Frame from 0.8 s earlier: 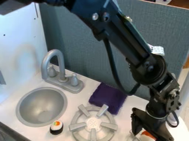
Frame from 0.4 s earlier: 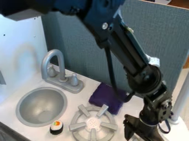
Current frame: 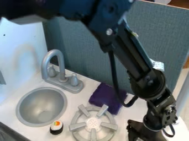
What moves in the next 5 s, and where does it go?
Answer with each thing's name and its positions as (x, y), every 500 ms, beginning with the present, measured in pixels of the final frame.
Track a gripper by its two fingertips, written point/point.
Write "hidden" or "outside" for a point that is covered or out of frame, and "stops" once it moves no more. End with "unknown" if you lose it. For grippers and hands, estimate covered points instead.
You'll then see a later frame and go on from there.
white and orange nigiri sushi toy: hidden hidden hidden hidden (139, 140) (115, 128) (96, 120) (85, 120) (89, 124) (89, 126) (90, 126)
black robot gripper: outside outside outside outside (133, 140)/(144, 140) (109, 127)/(119, 132) (91, 120)/(99, 127) (80, 120)/(88, 126) (84, 125)/(92, 130) (82, 126)/(96, 133) (88, 122)/(104, 134)

